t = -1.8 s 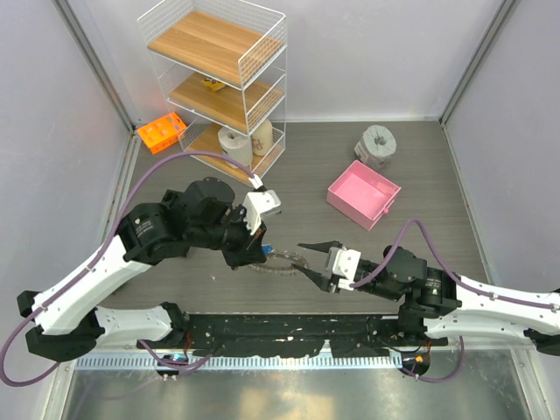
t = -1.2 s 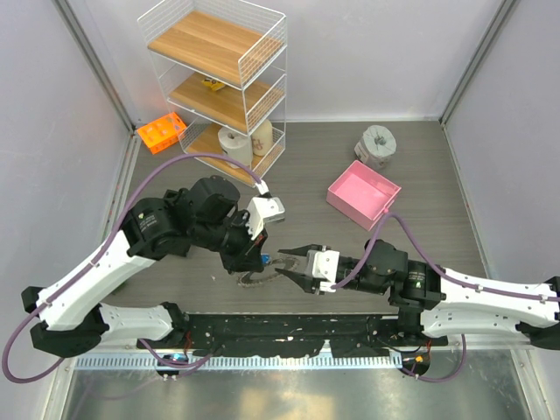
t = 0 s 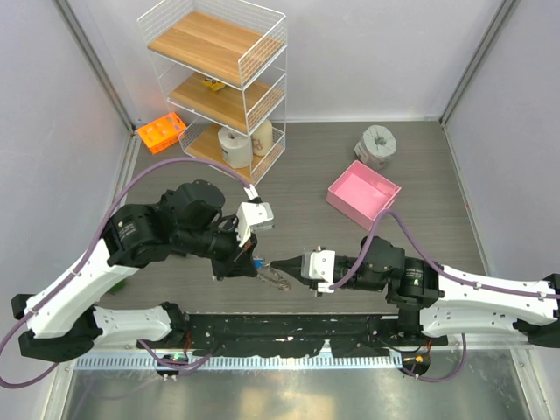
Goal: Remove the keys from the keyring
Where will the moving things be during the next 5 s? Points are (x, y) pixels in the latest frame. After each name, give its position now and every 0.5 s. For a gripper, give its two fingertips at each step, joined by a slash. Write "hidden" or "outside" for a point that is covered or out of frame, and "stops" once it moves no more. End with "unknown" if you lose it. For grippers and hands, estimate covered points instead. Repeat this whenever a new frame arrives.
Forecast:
large metal keyring with small rings: (270, 276) (265, 280) (264, 282) (270, 281) (272, 282) (260, 287) (260, 283) (264, 281) (264, 282) (262, 284) (256, 285)
robot's right gripper: (272, 262)/(272, 262) (273, 260)/(273, 260) (280, 264)/(280, 263) (286, 276)/(287, 264) (276, 257)/(277, 246) (262, 273)/(261, 262) (260, 271)/(260, 271) (265, 266)/(265, 266) (266, 269)/(266, 269) (262, 274)/(262, 274) (258, 275)/(258, 274)

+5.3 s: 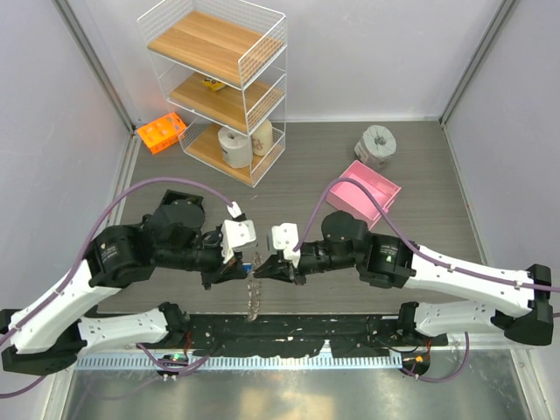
large metal keyring with small rings: (255, 286) (258, 284) (263, 281) (261, 284) (259, 292) (259, 290) (262, 288) (257, 295) (275, 267) stops
blue-headed key: (247, 267) (251, 265) (253, 261) (251, 265) (252, 268) (247, 269) (252, 269) (256, 268) (257, 260) stops
robot's left gripper: (247, 273)/(247, 274) (251, 271)/(251, 272) (253, 268)/(253, 269) (252, 273)/(252, 274) (252, 275)/(252, 276) (247, 275)/(247, 276) (254, 274)/(254, 275) (254, 273)/(254, 273) (256, 266)/(257, 267) stops
robot's right gripper: (255, 275)/(255, 275) (263, 280)/(263, 262) (266, 274)/(267, 253) (259, 272)/(260, 255) (256, 278)/(255, 262) (254, 271)/(254, 270) (259, 269)/(259, 269) (263, 287)/(262, 281) (272, 267)/(276, 244) (262, 268)/(268, 254) (259, 264)/(265, 253)

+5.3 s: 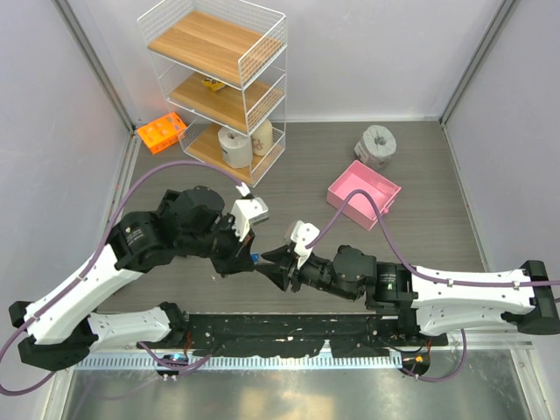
large metal keyring with small rings: (272, 269) (269, 273) (256, 290) (259, 287) (260, 283) (261, 278) (260, 277) (261, 280) (269, 283) (275, 281) (280, 275)
blue-headed key: (255, 257) (252, 259) (254, 259) (256, 260) (257, 261) (257, 262) (256, 262) (255, 262) (266, 266) (273, 265) (272, 258)
robot's left gripper: (254, 266)/(254, 267) (251, 268)/(251, 269) (253, 268)/(253, 269) (255, 268)/(255, 269) (256, 270)/(256, 270) (256, 271)/(257, 272) (256, 272)/(257, 272) (254, 272)/(255, 273) (263, 275)/(264, 275) (275, 284)/(275, 285) (273, 269)/(273, 269)
robot's right gripper: (256, 264)/(262, 254) (253, 270)/(259, 258) (254, 286)/(258, 271) (267, 283)/(271, 268) (262, 285)/(265, 268) (258, 282)/(261, 267) (256, 272)/(257, 270) (259, 270)/(259, 269) (266, 278)/(266, 278) (274, 286)/(274, 285) (288, 282)/(294, 261)

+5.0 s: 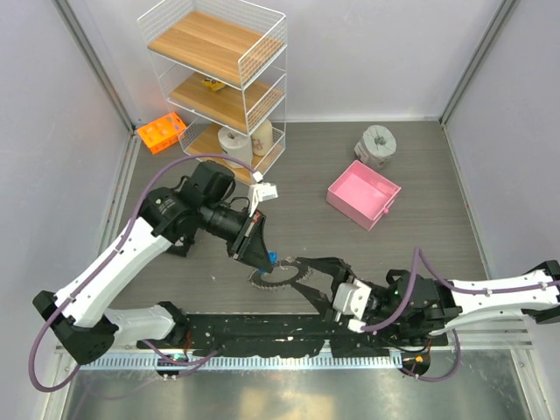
large metal keyring with small rings: (280, 274) (255, 268) (250, 278) (250, 289) (249, 286) (250, 288) (249, 287) (248, 286) (254, 281) (258, 269) (257, 265)
blue-headed key: (272, 257) (252, 253) (244, 260) (240, 267) (240, 266) (240, 267) (240, 266) (243, 262) (249, 258) (252, 254) (252, 251)
robot's left gripper: (272, 268)/(272, 268) (251, 260)/(252, 260) (240, 267)/(240, 268) (243, 271)/(243, 272) (243, 270)/(243, 271) (244, 271)/(244, 272) (244, 271)/(243, 272) (246, 265)/(246, 266) (246, 263)/(246, 264) (251, 259)/(252, 259) (252, 257)/(252, 257)
robot's right gripper: (289, 281)/(295, 260) (281, 251)/(285, 235) (268, 262)/(267, 248) (261, 268)/(258, 256) (255, 272)/(253, 262) (249, 275)/(247, 267) (245, 276)/(245, 275) (249, 271)/(249, 271) (252, 265)/(251, 259) (266, 268)/(267, 252) (266, 271)/(267, 260)

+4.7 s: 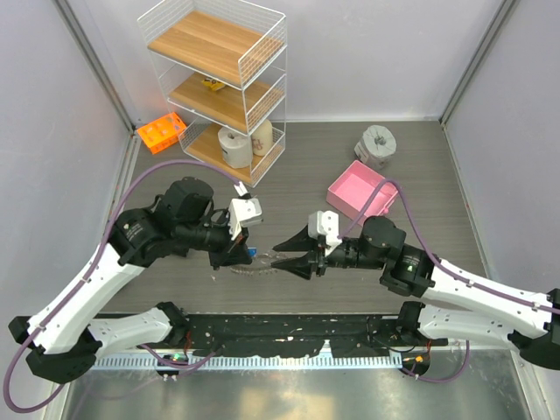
large metal keyring with small rings: (258, 262) (255, 268) (255, 270) (256, 271) (258, 269) (271, 268) (280, 267) (289, 265) (290, 268) (263, 268) (273, 271)
blue-headed key: (252, 252) (252, 249) (252, 252) (252, 254) (252, 253) (262, 254) (271, 256) (279, 257) (277, 254) (265, 253) (254, 252)
robot's left gripper: (251, 259)/(252, 260) (252, 256)/(252, 257) (252, 259)/(252, 259) (252, 261)/(252, 262) (253, 261)/(253, 262) (263, 266)/(263, 266) (276, 262)/(276, 262) (281, 267)/(281, 267) (281, 269)/(281, 269) (266, 259)/(266, 260) (254, 261)/(254, 262)
robot's right gripper: (272, 263)/(273, 249) (262, 274)/(263, 262) (256, 267)/(257, 256) (253, 263)/(253, 262) (257, 261)/(257, 261) (265, 268)/(265, 268) (277, 266)/(277, 266) (283, 264)/(283, 264) (288, 249)/(288, 249) (294, 247)/(299, 235) (274, 265)/(276, 251)

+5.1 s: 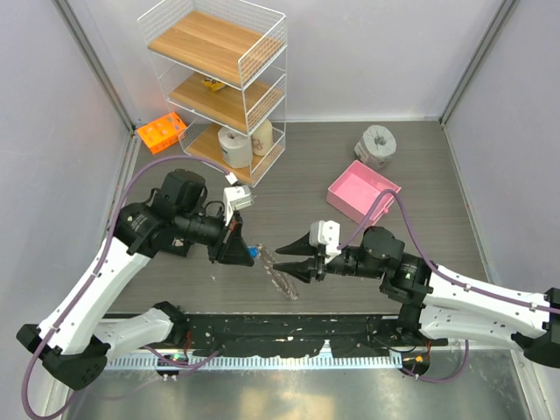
large metal keyring with small rings: (277, 271) (258, 259) (246, 274) (262, 276) (255, 290) (245, 290) (248, 294) (256, 301) (255, 301) (254, 300) (253, 296)
blue-headed key: (253, 252) (253, 255) (251, 256) (246, 265) (243, 274) (245, 274) (247, 280) (249, 283) (247, 282) stops
robot's left gripper: (253, 261)/(253, 261) (254, 264)/(254, 265) (253, 265)/(253, 266) (247, 274)/(247, 275) (247, 280)/(247, 281) (249, 280)/(249, 281) (250, 286)/(249, 287) (251, 287)/(251, 288) (246, 280)/(245, 281) (245, 282)/(245, 283) (246, 286)/(245, 287)
robot's right gripper: (274, 265)/(276, 252) (265, 264)/(266, 250) (268, 267)/(269, 252) (268, 263)/(269, 248) (257, 266)/(256, 250) (254, 276)/(252, 260) (252, 285)/(249, 269) (251, 290)/(248, 281) (257, 282)/(257, 282) (251, 282)/(250, 278) (250, 282)/(247, 269)

